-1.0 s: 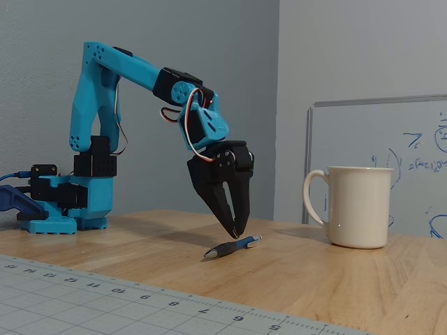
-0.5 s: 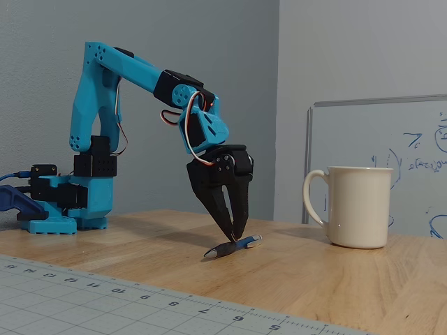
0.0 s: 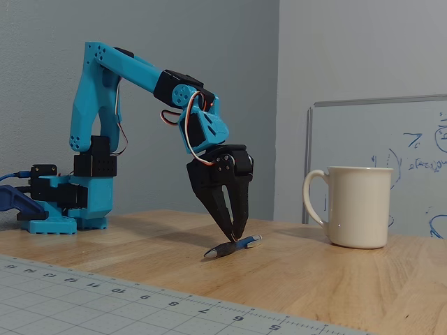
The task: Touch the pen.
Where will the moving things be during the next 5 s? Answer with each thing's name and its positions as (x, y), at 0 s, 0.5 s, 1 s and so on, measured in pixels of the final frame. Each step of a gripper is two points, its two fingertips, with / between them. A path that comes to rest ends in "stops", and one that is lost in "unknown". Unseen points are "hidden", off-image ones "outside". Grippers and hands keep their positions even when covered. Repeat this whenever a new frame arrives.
gripper: (237, 241)/(238, 241) (237, 241)/(238, 241) (237, 241)/(238, 241) (237, 241)/(238, 241) (240, 239)/(240, 239) (234, 226)/(234, 226) (230, 227)/(230, 227) (230, 227)/(230, 227) (230, 227)/(230, 227) (224, 241)/(225, 241) (235, 233)/(235, 232)

